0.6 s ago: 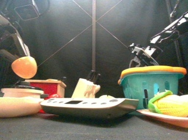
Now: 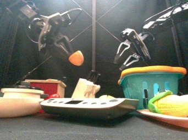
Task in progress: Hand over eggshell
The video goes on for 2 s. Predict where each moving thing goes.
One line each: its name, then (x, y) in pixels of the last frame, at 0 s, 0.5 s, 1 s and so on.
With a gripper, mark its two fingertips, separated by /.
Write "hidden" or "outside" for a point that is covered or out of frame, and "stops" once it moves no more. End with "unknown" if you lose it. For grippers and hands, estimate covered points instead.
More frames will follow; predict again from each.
orange toy eggshell: (76, 58) (88, 62) (99, 65) (105, 67) (106, 68)
left gripper: (74, 56)/(71, 58) (85, 60)/(83, 62) (97, 63)/(95, 65) (102, 65)/(101, 67) (103, 65)/(102, 67)
right gripper: (115, 63)/(120, 70) (110, 62)/(116, 68) (106, 60)/(112, 67) (106, 62)/(110, 67) (108, 64)/(111, 69)

